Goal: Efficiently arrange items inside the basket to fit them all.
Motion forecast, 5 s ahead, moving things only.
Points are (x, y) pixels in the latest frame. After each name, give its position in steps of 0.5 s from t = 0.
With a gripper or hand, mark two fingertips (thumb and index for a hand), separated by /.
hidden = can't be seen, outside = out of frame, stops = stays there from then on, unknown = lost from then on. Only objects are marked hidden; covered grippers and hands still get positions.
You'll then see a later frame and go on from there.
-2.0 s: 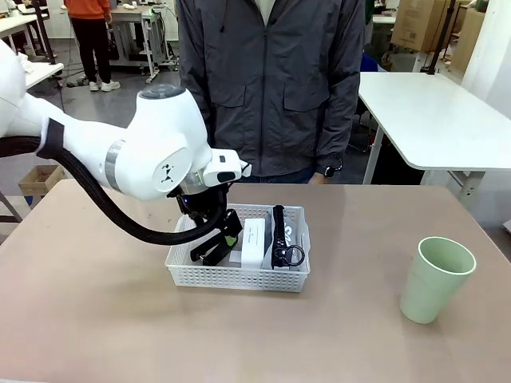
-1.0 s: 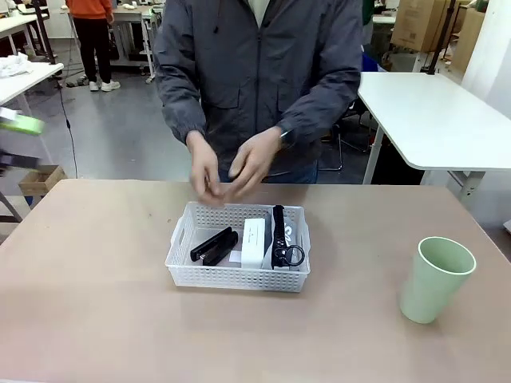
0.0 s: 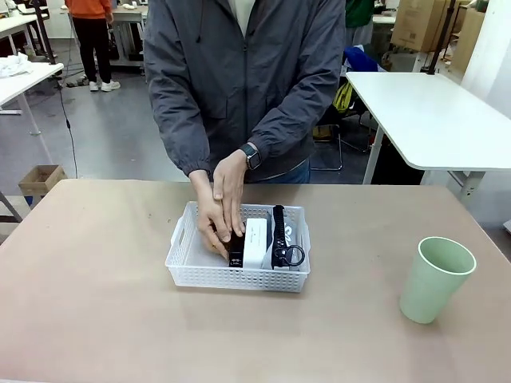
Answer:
hand on the left: (227, 240)/(228, 257) (220, 221)/(223, 235) (228, 201)/(224, 213) (219, 192)/(214, 204) (200, 191)/(196, 203) (200, 191)/(196, 204) (202, 192)/(198, 205) (221, 193)/(216, 206) (233, 193)/(228, 206) (222, 193)/(218, 206) (214, 194)/(210, 207)
hand on the right: (218, 198)/(228, 230) (238, 163)/(236, 195) (302, 186)/(304, 204) (315, 193)/(319, 206) (294, 191)/(298, 203) (294, 191)/(298, 204) (297, 191)/(301, 204) (313, 193)/(317, 206) (324, 194)/(328, 207) (316, 195)/(320, 208) (308, 194)/(312, 207)
robot's right gripper: outside outside outside outside outside outside outside outside outside (496, 291)/outside (460, 289)/(482, 320)

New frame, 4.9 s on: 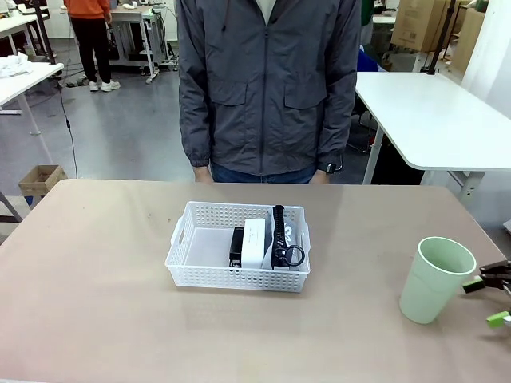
light green plastic cup: (435, 279) (432, 279) (428, 278) (428, 278) (428, 278) (427, 279) (428, 281) (432, 279) (451, 259) (441, 229) (431, 216)
robot's right gripper: (467, 294)/(490, 324) (441, 275)/(456, 307) (423, 265)/(439, 298) (419, 280)/(438, 313) (403, 287)/(424, 321) (398, 284)/(422, 318) (399, 279)/(425, 313) (403, 293)/(409, 301) (419, 269)/(438, 291) (418, 228)/(442, 255) (410, 226)/(434, 256)

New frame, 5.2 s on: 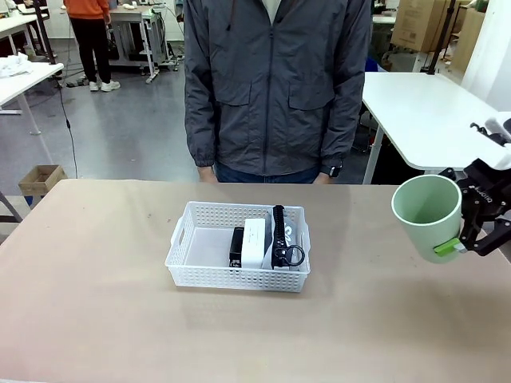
light green plastic cup: (428, 217) (400, 214) (322, 202) (251, 194) (218, 193) (206, 189) (206, 193) (205, 212) (208, 227) stops
robot's right gripper: (408, 222)/(433, 253) (392, 222)/(414, 250) (310, 209)/(311, 224) (244, 208)/(220, 203) (224, 212)/(192, 204) (219, 207)/(185, 197) (219, 211)/(185, 197) (216, 230)/(183, 213) (222, 248)/(189, 235) (217, 251)/(185, 239) (214, 243)/(183, 230)

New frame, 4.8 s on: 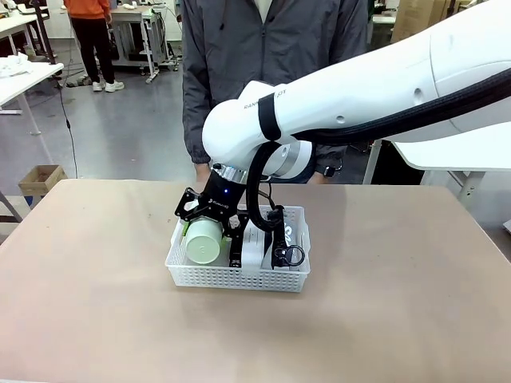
light green plastic cup: (204, 228) (204, 227) (203, 232) (202, 237) (203, 237) (205, 237) stops
robot's right gripper: (216, 247)/(184, 235) (215, 245)/(184, 231) (218, 253)/(187, 241) (218, 253)/(185, 241) (219, 248)/(183, 234) (227, 234)/(187, 218) (310, 218)/(271, 193) (424, 240)/(431, 207) (490, 214)/outside (487, 210)/outside (489, 209)/outside

